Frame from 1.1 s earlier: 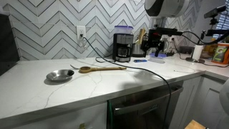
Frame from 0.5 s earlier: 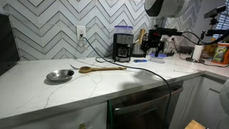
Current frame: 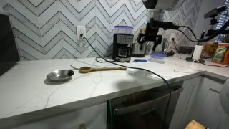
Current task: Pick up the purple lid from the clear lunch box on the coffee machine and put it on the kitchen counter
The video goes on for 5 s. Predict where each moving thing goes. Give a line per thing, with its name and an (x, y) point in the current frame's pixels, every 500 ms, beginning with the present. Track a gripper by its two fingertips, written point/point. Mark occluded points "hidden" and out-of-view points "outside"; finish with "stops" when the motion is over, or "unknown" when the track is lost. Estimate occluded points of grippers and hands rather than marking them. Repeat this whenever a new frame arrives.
purple lid: (124, 27) (124, 27) (124, 27) (124, 27) (124, 27) (124, 27) (123, 27) (122, 27) (122, 26) (124, 22) (131, 18)
gripper: (153, 51)/(141, 50) (147, 31)/(134, 29) (141, 24)/(130, 21) (139, 24)/(129, 22) (136, 26)/(126, 23) (135, 27)/(126, 24) (132, 28)/(128, 27) (131, 28)/(130, 28) (131, 27)/(131, 27) (133, 22)/(132, 22) (139, 17)/(138, 16)

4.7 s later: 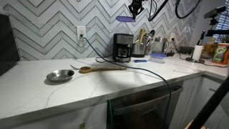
purple lid: (126, 19) (135, 17) (145, 22) (154, 32) (153, 37) (152, 42) (154, 51) (153, 58) (153, 62) (154, 64) (153, 66)
gripper: (135, 19)/(134, 19) (143, 16)/(142, 16) (151, 22)/(151, 21) (159, 31)/(158, 31) (157, 41)/(156, 41) (157, 41)/(156, 41) (159, 51)/(159, 51) (157, 61)/(157, 60) (156, 63)/(155, 63) (156, 66)/(156, 66) (159, 60)/(154, 58)

